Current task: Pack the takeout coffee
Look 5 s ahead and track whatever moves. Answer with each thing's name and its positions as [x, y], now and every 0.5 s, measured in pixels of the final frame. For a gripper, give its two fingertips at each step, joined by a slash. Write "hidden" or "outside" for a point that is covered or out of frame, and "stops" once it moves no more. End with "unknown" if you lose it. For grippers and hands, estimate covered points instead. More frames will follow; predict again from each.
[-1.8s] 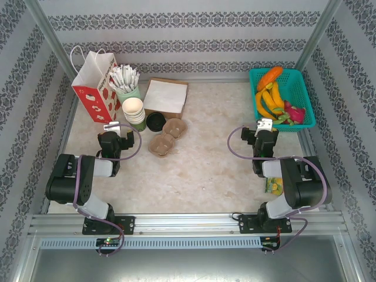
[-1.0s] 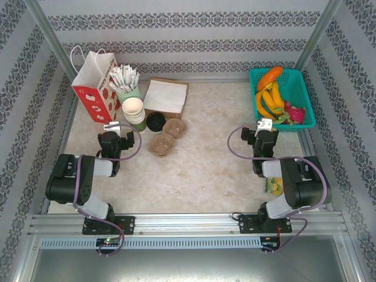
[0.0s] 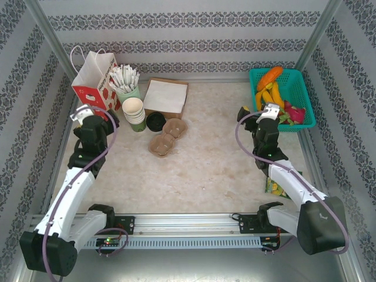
green paper cup: [134, 110] [134, 110] [134, 110] [134, 110] [134, 110] [135, 110] [135, 110] [136, 109] [133, 105] [130, 94] [161, 122]
robot's left gripper: [86, 124]/[108, 112] [110, 119]/[129, 107] [115, 114]/[128, 108] [120, 112]/[129, 110] [121, 110]/[126, 108] [123, 111]/[126, 110] [123, 110]/[126, 109] [125, 110]/[125, 109] [120, 105]/[120, 105] [116, 95]/[116, 95] [154, 113]/[155, 113]
robot's right gripper: [246, 108]/[267, 114] [204, 103]/[220, 110] [185, 94]/[203, 99] [169, 98]/[190, 92] [164, 101]/[185, 94] [166, 103]/[186, 96] [166, 101]/[186, 94] [169, 98]/[191, 91] [171, 97]/[193, 90] [176, 99]/[197, 94] [202, 99]/[221, 103]

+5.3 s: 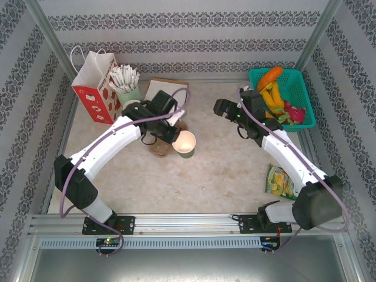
green paper cup: [184, 144] [186, 154] [189, 162] stops
robot's left gripper: [175, 137]/[176, 137] [178, 147]/[178, 148] [181, 154]/[183, 155] [179, 151]/[187, 156] [143, 129]/[164, 125] [116, 142]/[133, 127] [116, 143]/[132, 128] [116, 144]/[132, 129] [118, 145]/[134, 131] [122, 143]/[140, 131] [132, 118]/[150, 115]
robot's right gripper: [219, 105]/[237, 112] [219, 115]/[236, 121] [209, 119]/[227, 124] [203, 120]/[221, 123] [176, 116]/[190, 116] [159, 116]/[168, 115] [161, 119]/[169, 117] [162, 120]/[167, 119] [163, 118]/[167, 117] [164, 112]/[166, 111] [166, 110]/[168, 108]

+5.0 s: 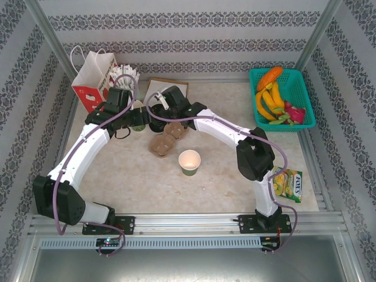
black plastic lid: [157, 114] [157, 113] [155, 115] [157, 114] [159, 113] [161, 111] [163, 111] [166, 111] [170, 112] [173, 114] [174, 118]
robot's left gripper: [132, 118]/[150, 115] [137, 115]/[150, 116] [145, 115]/[150, 116] [150, 114]/[150, 114] [152, 113]/[153, 113] [154, 112]/[155, 112] [156, 111]/[157, 111] [157, 111]/[159, 111] [138, 104]/[155, 105] [127, 100]/[142, 94] [137, 109]/[150, 110]
robot's right gripper: [166, 110]/[168, 108] [165, 110]/[167, 109] [163, 111]/[164, 110] [159, 115]/[173, 108] [163, 106]/[171, 108] [163, 117]/[169, 117] [164, 115]/[168, 114] [168, 113]/[170, 113] [179, 105]/[181, 103] [178, 111]/[178, 107] [175, 116]/[174, 115]

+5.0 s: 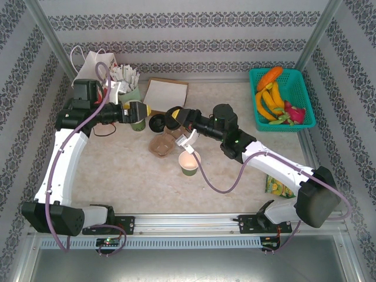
black plastic lid: [174, 118] [172, 121] [168, 122] [167, 122] [166, 122] [162, 118] [159, 122] [172, 139] [186, 155] [187, 157] [188, 159]
robot's left gripper: [138, 110]/[150, 111] [151, 117]/[158, 119] [159, 120]/[163, 121] [160, 120]/[162, 121] [161, 121]/[161, 121] [156, 115]/[157, 116] [148, 122]/[148, 122] [165, 140]/[165, 140] [178, 154]/[178, 154] [179, 156]/[179, 156] [180, 157]/[180, 157]
robot's right gripper: [175, 117]/[173, 115] [171, 121]/[170, 120] [167, 121]/[165, 121] [165, 121]/[164, 120] [166, 122]/[164, 121] [179, 131]/[174, 110] [200, 110]/[223, 99] [215, 119]/[234, 123] [203, 142]/[219, 148] [196, 147]/[211, 154] [194, 152]/[208, 159]

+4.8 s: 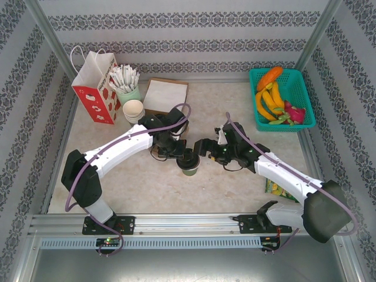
robot's right gripper: [194, 150]/[208, 156] [190, 154]/[203, 160] [188, 155]/[201, 161] [190, 154]/[203, 161] [204, 157]/[215, 163] [203, 162]/[209, 165] [201, 159]/[207, 162] [201, 161]/[204, 162] [200, 161]/[203, 163] [201, 156]/[206, 159] [197, 149]/[202, 152]

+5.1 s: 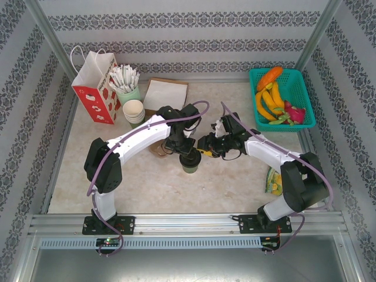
robot's right gripper: [196, 149]/[201, 153] [196, 152]/[200, 154] [191, 148]/[197, 152] [186, 149]/[192, 152] [196, 148]/[210, 153] [191, 164]/[204, 163] [192, 165]/[206, 162] [190, 164]/[204, 160] [196, 171]/[211, 169] [200, 158]/[214, 159] [197, 158]/[209, 161]

